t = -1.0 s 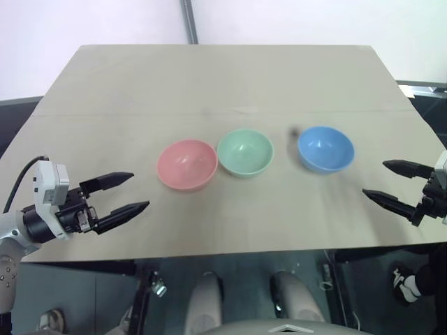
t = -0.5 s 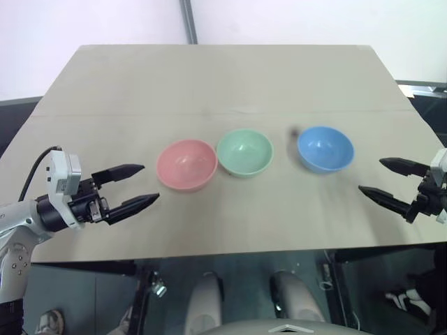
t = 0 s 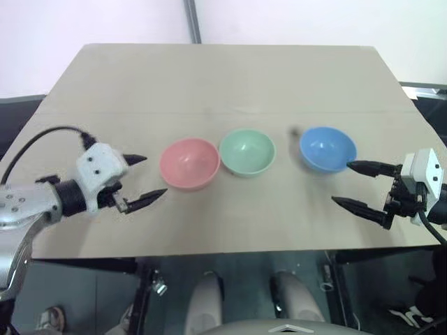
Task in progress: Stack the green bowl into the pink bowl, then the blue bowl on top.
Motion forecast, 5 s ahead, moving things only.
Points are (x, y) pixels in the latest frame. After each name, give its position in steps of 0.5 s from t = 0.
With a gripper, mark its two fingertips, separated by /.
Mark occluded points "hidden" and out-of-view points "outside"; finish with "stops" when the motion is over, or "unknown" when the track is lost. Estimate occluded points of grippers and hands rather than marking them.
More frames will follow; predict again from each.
pink bowl: (188, 165) (188, 165) (188, 165) (185, 161) (195, 188) (213, 184) (230, 161) (235, 165) (232, 165) stops
green bowl: (247, 153) (247, 153) (247, 153) (247, 153) (247, 153) (251, 149) (267, 135) (268, 134) stops
left gripper: (147, 158)/(168, 189) (179, 167)/(187, 203) (183, 172)/(186, 193) (183, 181)/(184, 190) (189, 215)/(190, 221) (203, 208)/(204, 214) (217, 181)/(217, 188) (230, 177)/(223, 200) (210, 169)/(215, 196) (185, 162)/(203, 195) (187, 174)/(200, 212)
right gripper: (346, 164)/(331, 198) (328, 173)/(317, 210) (329, 180)/(317, 216) (330, 179)/(318, 214) (332, 174)/(318, 210) (337, 179)/(323, 215) (339, 179)/(323, 214) (334, 177)/(317, 212) (311, 158)/(300, 193) (284, 137)/(280, 169) (276, 145)/(276, 161)

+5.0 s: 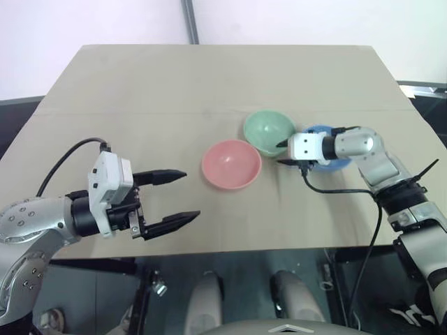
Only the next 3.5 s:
green bowl: (270, 133) (267, 114) (223, 149) (230, 161) stops
blue bowl: (327, 149) (327, 149) (327, 149) (327, 149) (326, 147) (293, 140) (242, 143) (232, 154)
left gripper: (187, 174)/(200, 212) (182, 170)/(195, 208) (168, 174)/(180, 209) (168, 176)/(180, 211) (173, 171)/(184, 208) (173, 171)/(184, 207) (169, 171)/(182, 206) (166, 168)/(181, 203)
right gripper: (276, 145)/(276, 161) (267, 140)/(267, 145) (231, 166)/(234, 178) (255, 153)/(258, 177) (295, 158)/(292, 170) (283, 160)/(278, 168) (243, 154)/(239, 173) (243, 142)/(240, 174)

